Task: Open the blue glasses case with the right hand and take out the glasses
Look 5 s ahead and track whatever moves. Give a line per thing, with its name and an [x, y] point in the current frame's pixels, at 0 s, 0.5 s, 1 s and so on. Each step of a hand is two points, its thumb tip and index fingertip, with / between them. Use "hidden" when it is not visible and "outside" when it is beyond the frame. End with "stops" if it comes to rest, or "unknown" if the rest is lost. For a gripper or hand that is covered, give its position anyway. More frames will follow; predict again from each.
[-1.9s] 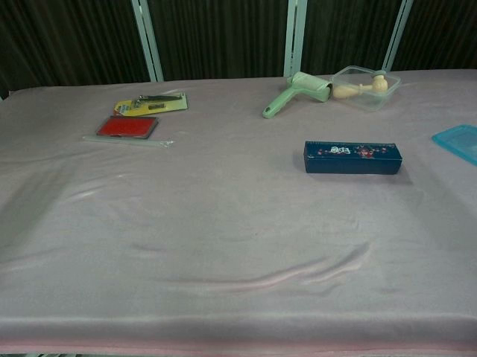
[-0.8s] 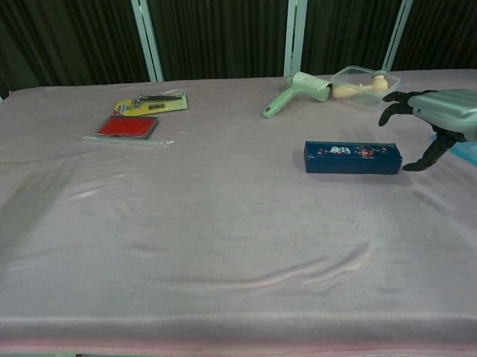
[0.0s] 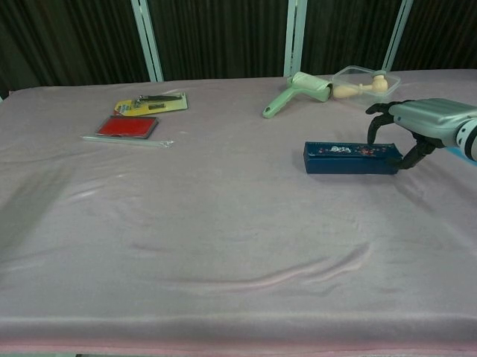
blue glasses case: [353, 158] [356, 158] [354, 153] [353, 153] [353, 154] [345, 157] [307, 170] [306, 190] [324, 207] [340, 195] [341, 190]
wire-frame glasses: hidden hidden hidden hidden hidden hidden hidden [327, 190] [332, 190] [331, 176] [329, 173]
right robot hand: [386, 160]/[370, 144] [387, 149]/[375, 141] [372, 126]/[362, 118] [366, 128]/[349, 114] [359, 153]/[335, 136] [337, 172]/[313, 156] [322, 200]/[294, 183] [375, 221]/[338, 203] [415, 213]/[378, 196] [381, 179]/[360, 171] [379, 161]/[353, 139]

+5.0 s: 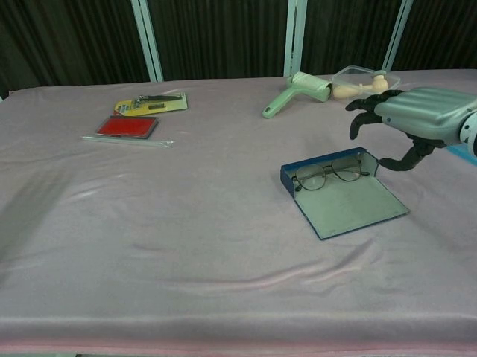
blue glasses case: [341, 190] [341, 190] [341, 193] [342, 194] [343, 196] [337, 177] [328, 150] [328, 156] [330, 158] [354, 155] [380, 150]
wire-frame glasses: [329, 173] [329, 173] [330, 175] [331, 176] [331, 178] [326, 160] [323, 133] [325, 140] [327, 144] [351, 144] [378, 140]
right robot hand: [379, 161]/[353, 139] [337, 167]/[323, 153] [334, 167]/[327, 158] [333, 166]/[327, 158] [331, 167]/[326, 160] [327, 148]/[323, 140] [325, 118]/[322, 108] [325, 124]/[322, 114] [327, 128]/[324, 118] [355, 130]/[351, 118] [382, 128]/[378, 115]

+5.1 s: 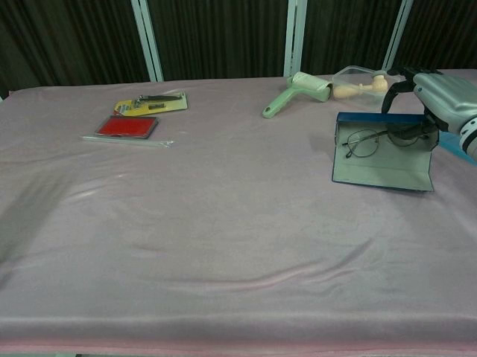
blue glasses case: [385, 150] [378, 150] [393, 135] [414, 128] [418, 143] stops
wire-frame glasses: [383, 139] [372, 173] [378, 178] stops
right robot hand: [388, 128]/[384, 114] [379, 126]/[376, 115] [397, 107]/[394, 96] [419, 111]/[413, 78] [409, 137]/[398, 94] [390, 147]/[381, 134] [388, 163]/[382, 155] [383, 172]/[380, 167] [379, 173]/[377, 171] stops

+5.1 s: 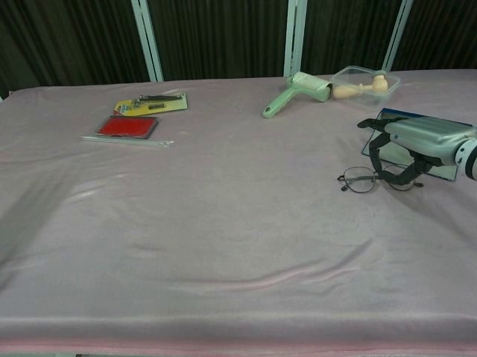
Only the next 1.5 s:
wire-frame glasses: [380, 179] [352, 167] [247, 177] [193, 195]
right robot hand: [379, 173]/[379, 173] [351, 160]/[352, 161] [248, 170]/[249, 170] [201, 180]/[196, 156]

